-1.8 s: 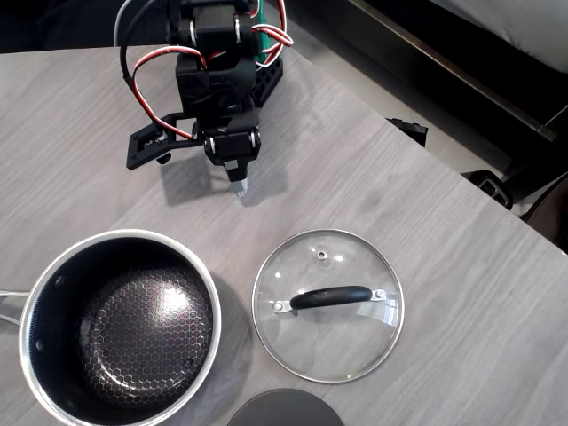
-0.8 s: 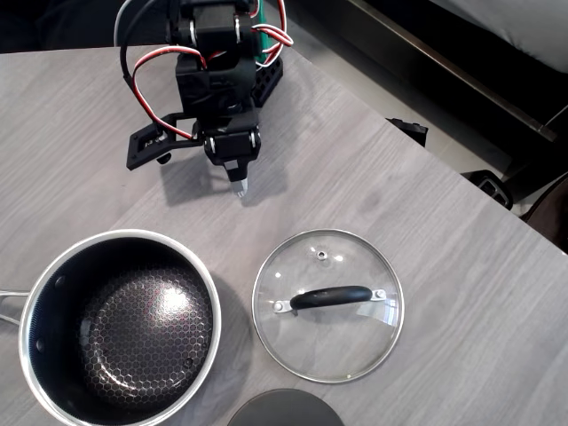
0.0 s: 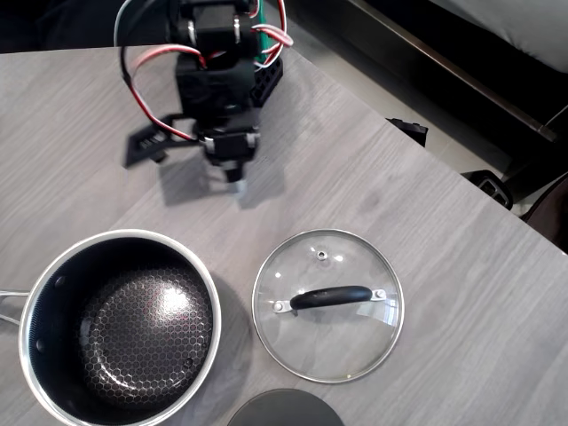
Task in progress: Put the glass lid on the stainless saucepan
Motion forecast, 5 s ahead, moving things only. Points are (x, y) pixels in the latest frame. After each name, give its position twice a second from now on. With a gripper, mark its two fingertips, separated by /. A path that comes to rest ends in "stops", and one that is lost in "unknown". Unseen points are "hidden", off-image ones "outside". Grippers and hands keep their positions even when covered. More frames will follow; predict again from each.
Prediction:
glass lid with black handle: (328, 306) (328, 306) (328, 306) (328, 306) (328, 306) (328, 306) (325, 293) (266, 303) (207, 312) (147, 322) (121, 322)
gripper: (233, 195)/(233, 195) (305, 208)/(305, 210) (320, 256)/(324, 281) (320, 283)/(323, 309) (323, 291)/(327, 321) (326, 285)/(331, 315) (328, 289)/(328, 291) (355, 285)/(356, 287) (291, 297)/(291, 299) (135, 317)/(134, 319) (90, 325)/(89, 327)

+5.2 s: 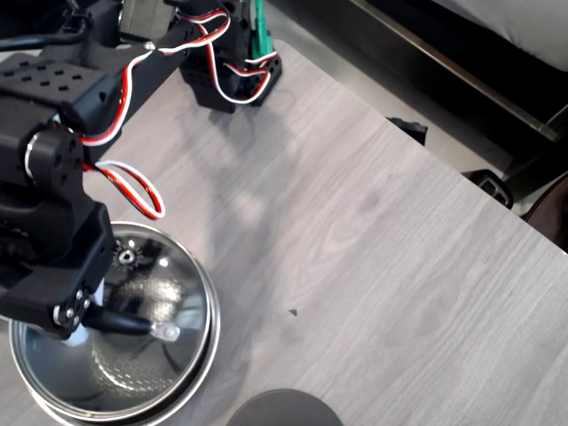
glass lid with black handle: (111, 321) (118, 329) stops
gripper: (90, 330)/(89, 332) (94, 338)/(93, 340) (96, 328)/(79, 354) (129, 287)/(112, 319) (237, 189)/(237, 190) stops

